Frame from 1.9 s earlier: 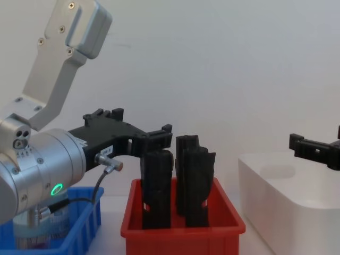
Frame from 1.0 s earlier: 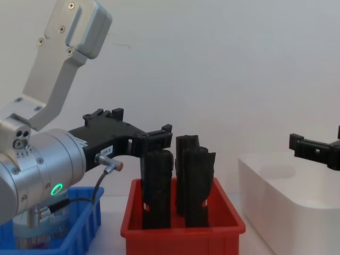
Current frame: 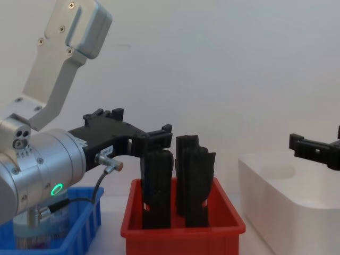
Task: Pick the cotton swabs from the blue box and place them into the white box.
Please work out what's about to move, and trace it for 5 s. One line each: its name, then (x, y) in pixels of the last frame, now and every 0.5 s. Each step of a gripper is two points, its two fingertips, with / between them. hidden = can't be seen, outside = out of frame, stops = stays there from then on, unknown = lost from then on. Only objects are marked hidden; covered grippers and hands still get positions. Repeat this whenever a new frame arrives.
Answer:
black roll of trash bags: (198, 189) (198, 189) (198, 189) (198, 189) (198, 189) (198, 189) (198, 189) (198, 189) (198, 189) (198, 189) (202, 164)
right gripper: (293, 142)/(339, 133) (272, 148)/(318, 135) (245, 158)/(288, 140) (226, 172)/(266, 154) (198, 174)/(242, 157) (183, 175)/(222, 160) (176, 177)/(210, 163) (175, 180)/(206, 167) (177, 180)/(203, 168) (178, 180)/(200, 170) (184, 155)/(205, 146)

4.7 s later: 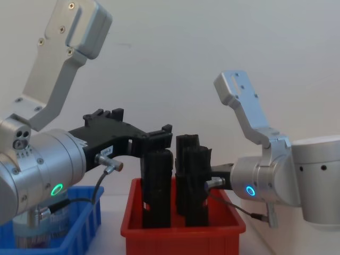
black roll of trash bags: (198, 189) (205, 148) (213, 108) (238, 75) (287, 53) (292, 121) (282, 166) (271, 178) (268, 181) stops
left gripper: (118, 115)/(167, 135) (118, 115)/(167, 135) (118, 115)/(167, 135) (118, 115)/(167, 135) (118, 115)/(167, 135) (118, 115)/(167, 135) (109, 110)/(158, 131) (94, 102)/(144, 125) (49, 111)/(101, 133) (18, 145)/(69, 165) (9, 167)/(56, 186)
right gripper: (179, 180)/(199, 171) (188, 138)/(209, 129) (197, 95)/(218, 88) (222, 61)/(244, 55) (271, 39)/(294, 33) (273, 77)/(301, 71) (266, 100)/(302, 92) (260, 111)/(303, 101) (258, 114)/(303, 104) stops

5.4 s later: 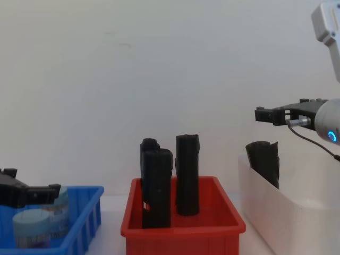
cotton swab jar with light blue lid: (32, 235) (32, 235) (32, 235) (32, 235) (32, 235) (32, 235) (32, 235) (32, 235) (33, 235) (34, 232) (44, 174)
left gripper: (11, 175)/(55, 193) (15, 186)/(56, 203) (17, 195)/(55, 213) (16, 202)/(53, 219) (12, 208)/(51, 223) (12, 212)/(50, 226) (13, 214)/(52, 228) (18, 215)/(55, 230) (22, 218)/(53, 228) (23, 216)/(53, 226) (32, 157)/(63, 167)
right gripper: (258, 114)/(303, 104) (258, 114)/(303, 104) (258, 114)/(303, 104) (258, 114)/(303, 104) (258, 114)/(303, 104) (258, 114)/(303, 104) (258, 114)/(303, 104) (258, 114)/(303, 104) (258, 114)/(303, 104) (258, 114)/(303, 104) (249, 109)/(293, 99)

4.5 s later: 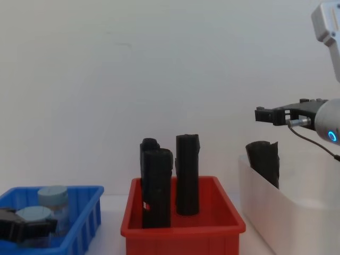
cotton swab jar with light blue lid: (34, 232) (44, 174) (54, 116) (98, 66) (145, 27) (169, 26) (180, 27) (184, 31) (191, 36) (198, 41) (200, 42)
left gripper: (23, 216)/(53, 226) (32, 157)/(63, 167) (42, 97)/(72, 107) (87, 46)/(116, 56) (135, 6)/(162, 15) (160, 4)/(187, 13) (172, 5)/(198, 15) (177, 10)/(203, 20) (184, 15)/(210, 25) (190, 20)/(217, 30) (190, 20)/(220, 33)
right gripper: (258, 114)/(303, 104) (249, 109)/(293, 99) (241, 105)/(283, 94) (222, 101)/(262, 90) (201, 98)/(240, 84) (180, 91)/(218, 73) (176, 84)/(215, 62) (178, 78)/(217, 56) (177, 73)/(217, 52) (176, 69)/(216, 48) (178, 68)/(215, 49)

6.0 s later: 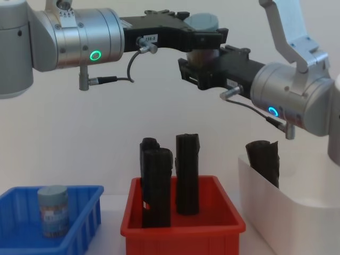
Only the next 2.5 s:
cotton swab jar with light blue lid: (202, 45) (243, 95) (284, 145) (325, 196) hidden hidden
right gripper: (183, 67)/(210, 53) (223, 86)/(252, 76) (262, 104)/(293, 98) (302, 122)/(335, 121) (325, 136)/(338, 133) (339, 145)/(339, 141)

